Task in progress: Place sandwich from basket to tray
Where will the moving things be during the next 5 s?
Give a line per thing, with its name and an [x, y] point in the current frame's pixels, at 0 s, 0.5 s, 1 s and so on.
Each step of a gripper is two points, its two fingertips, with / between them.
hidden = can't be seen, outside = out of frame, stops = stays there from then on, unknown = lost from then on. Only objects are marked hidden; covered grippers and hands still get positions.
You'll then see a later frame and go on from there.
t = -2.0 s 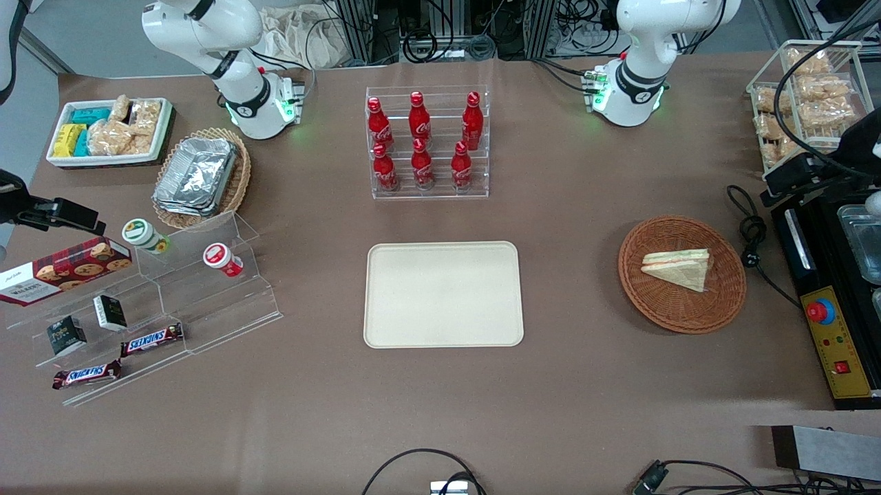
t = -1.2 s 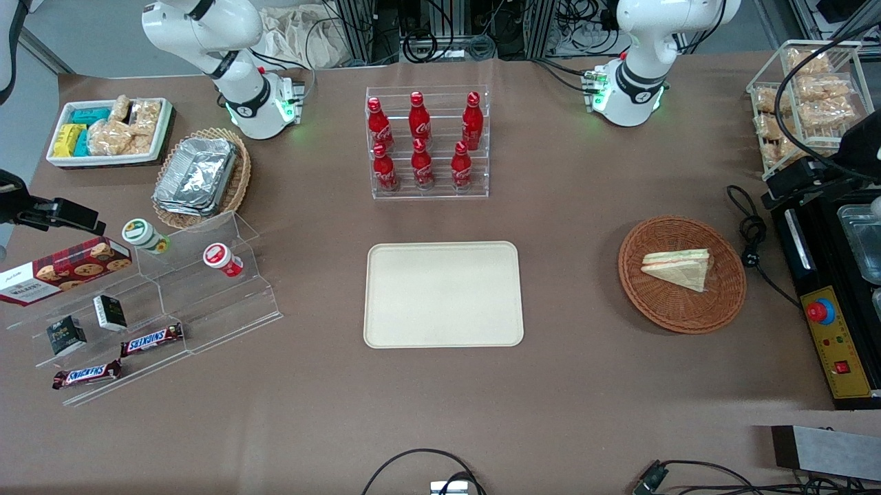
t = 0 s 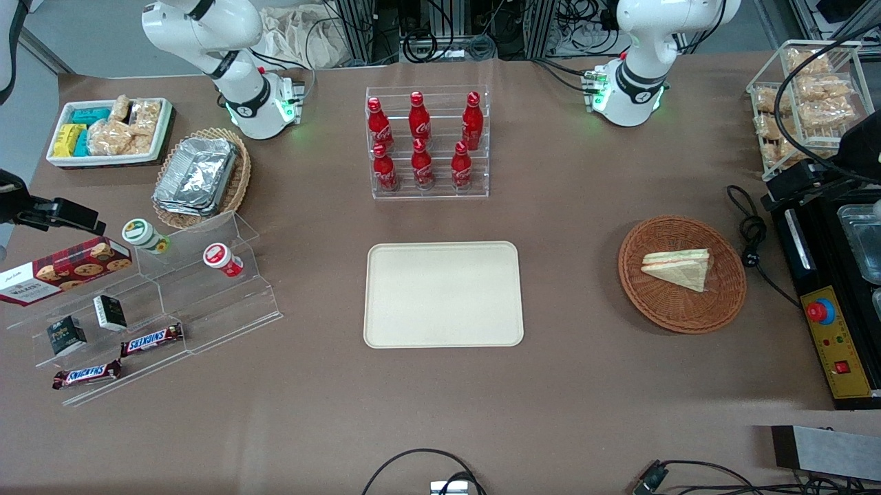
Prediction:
wrapped triangular sandwich: [679, 268] [679, 268] [679, 268] [679, 268] [679, 268] [679, 268] [679, 268] [673, 266] [667, 265] [654, 256] [626, 245]
gripper: [763, 206]/[818, 196] [782, 221]/[820, 199] [765, 248]/[788, 220] [749, 261]/[759, 232] [732, 263]/[735, 235] [706, 265]/[711, 237] [695, 267]/[700, 240] [694, 260]/[695, 251] [688, 260]/[689, 256] [673, 243]/[677, 240] [638, 236]/[643, 233]

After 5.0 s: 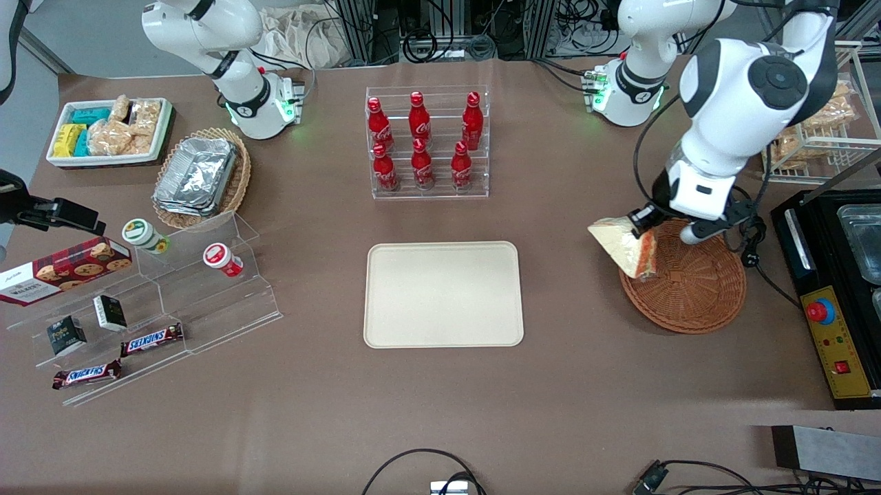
wrapped triangular sandwich: [625, 245] [595, 248] [562, 258] [535, 270] [512, 281] [498, 283] [494, 286] [491, 289] stops
gripper: [636, 235]/[642, 233] [608, 235]/[615, 233] [571, 246]/[578, 244] [536, 253]/[543, 253] [514, 265]/[521, 265] [488, 267]/[494, 268] [491, 275]/[497, 275] [492, 280]/[498, 280] [491, 287]/[497, 287] [485, 291]/[491, 291] [477, 293]/[502, 292]

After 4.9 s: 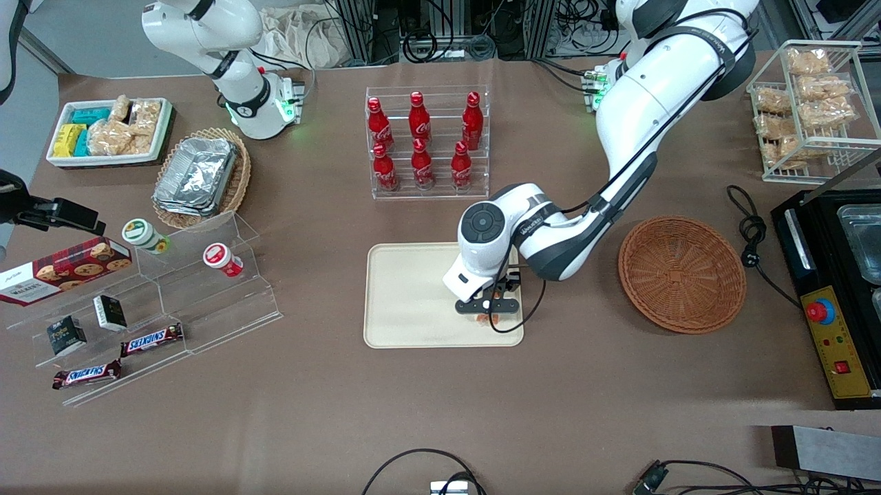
gripper: [479, 293]/[500, 292] [470, 297]/[507, 296] [476, 300]/[515, 297] [479, 294]/[522, 288] [498, 293]/[544, 283] [560, 301]/[609, 282] [602, 298]/[651, 273] [636, 291]/[687, 267] [666, 276]/[723, 259] [765, 234]/[833, 228] [785, 192]/[856, 196]

